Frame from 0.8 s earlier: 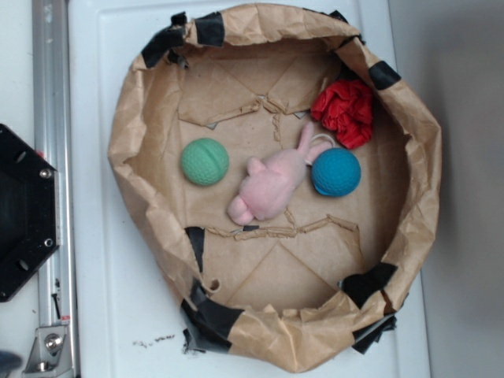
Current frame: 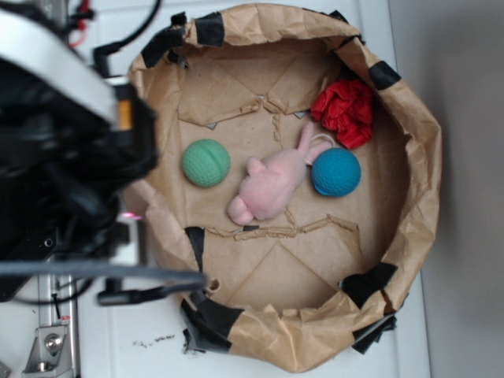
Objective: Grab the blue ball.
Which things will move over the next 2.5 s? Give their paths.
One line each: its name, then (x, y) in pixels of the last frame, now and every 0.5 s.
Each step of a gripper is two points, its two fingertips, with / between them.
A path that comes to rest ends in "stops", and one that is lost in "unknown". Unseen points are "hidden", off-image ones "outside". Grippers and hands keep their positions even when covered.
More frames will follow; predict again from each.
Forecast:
blue ball: (335, 172) (335, 172) (335, 172) (335, 169) (335, 157) (298, 142)
robot's right gripper: (130, 132)/(131, 231) (253, 103)/(260, 184) (316, 140)/(313, 213) (356, 142)/(352, 210) (346, 149)/(343, 191) (277, 147)/(284, 193)

